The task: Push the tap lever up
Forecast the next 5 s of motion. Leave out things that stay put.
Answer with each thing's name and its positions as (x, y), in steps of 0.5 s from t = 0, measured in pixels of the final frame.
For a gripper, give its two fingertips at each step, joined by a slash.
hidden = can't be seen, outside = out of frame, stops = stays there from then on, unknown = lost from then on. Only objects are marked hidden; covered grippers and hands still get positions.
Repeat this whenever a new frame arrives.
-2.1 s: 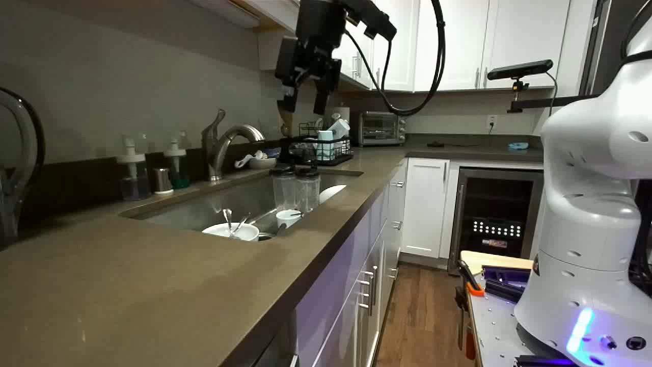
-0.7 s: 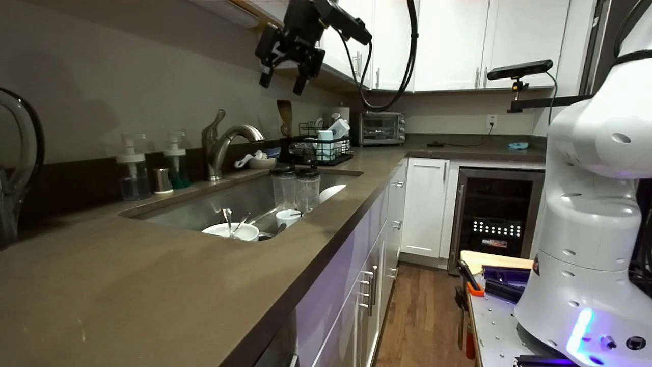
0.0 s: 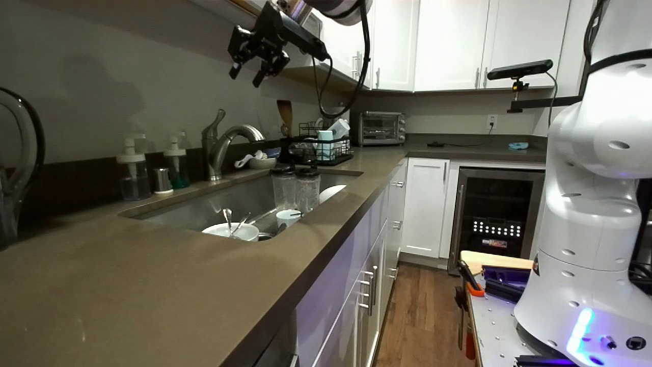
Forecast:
gripper: (253, 85)/(232, 77) (251, 86)/(222, 74) (244, 85)/(214, 72) (249, 91)/(222, 83) (238, 84)/(222, 80) (221, 94)/(218, 93) (222, 106)/(221, 106) (221, 108)/(220, 108) (221, 115)/(220, 115) (225, 115)/(224, 115) (221, 120)/(220, 120)

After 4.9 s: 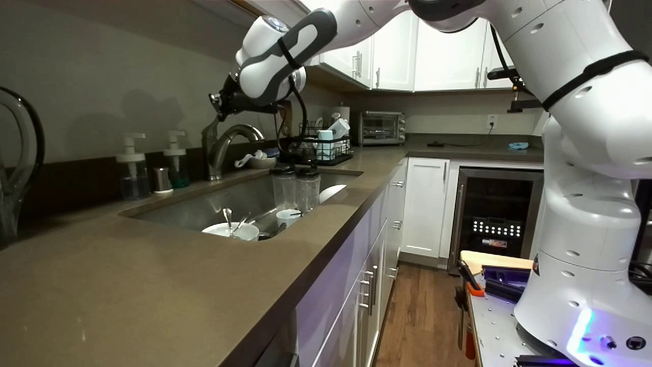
gripper: (221, 120)/(220, 120) (219, 122)/(218, 122) (220, 122)/(219, 122) (220, 121)/(219, 121) (227, 99)/(226, 99) (228, 91)/(227, 91) (230, 90)/(229, 90) (239, 89)/(238, 89) (252, 91)/(251, 91) (262, 88)/(261, 88) (274, 89)/(273, 88)

